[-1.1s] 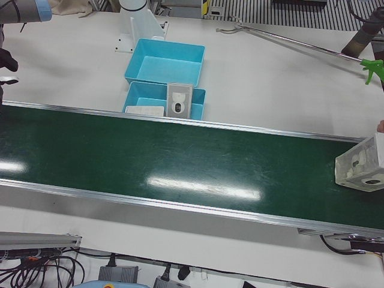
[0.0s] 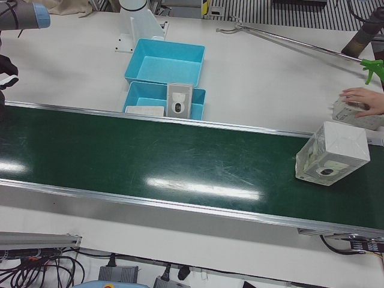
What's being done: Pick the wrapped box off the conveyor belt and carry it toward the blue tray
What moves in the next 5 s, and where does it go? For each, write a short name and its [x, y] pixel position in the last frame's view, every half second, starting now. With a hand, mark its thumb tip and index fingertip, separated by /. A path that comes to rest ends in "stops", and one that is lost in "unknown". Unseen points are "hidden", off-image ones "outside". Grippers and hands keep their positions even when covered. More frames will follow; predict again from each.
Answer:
plastic-wrapped white box: [332, 154] [310, 152] [290, 150] [270, 147] [250, 145] [230, 143] [210, 141] [190, 138] [170, 136] [151, 134] [132, 132]
plastic-wrapped white box: [358, 113] [377, 108] [379, 111] [380, 113] [382, 115] hidden hidden hidden hidden [364, 116] [364, 116]
left black-and-white robot hand: [18, 79]/[0, 148] [19, 78]/[0, 150] [21, 77]/[1, 152] [23, 76]/[1, 153] [25, 76]/[2, 154] [25, 76]/[2, 154] [26, 76]/[3, 154] [28, 77]/[3, 154] [32, 80]/[4, 154] [36, 83]/[5, 154] [39, 84]/[6, 155]
human hand on the right: [355, 116]/[342, 100] outside outside outside outside outside outside outside outside [371, 121]/[358, 112] [371, 121]/[358, 112]

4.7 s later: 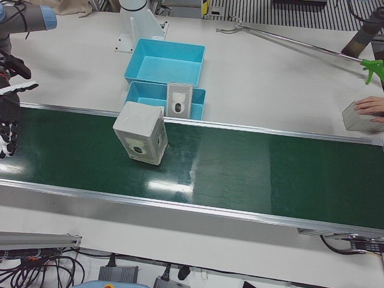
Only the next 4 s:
plastic-wrapped white box: [141, 133] [123, 131] [105, 129] [87, 127] [69, 125] [52, 123] [40, 115] [37, 95] [34, 76]
left black-and-white robot hand: [38, 85]/[6, 154] [40, 84]/[7, 156] [40, 84]/[7, 157] [40, 84]/[6, 158] [39, 85]/[5, 158] [43, 87]/[8, 159] [41, 82]/[10, 152] [29, 59]/[9, 129] [17, 36]/[8, 107]

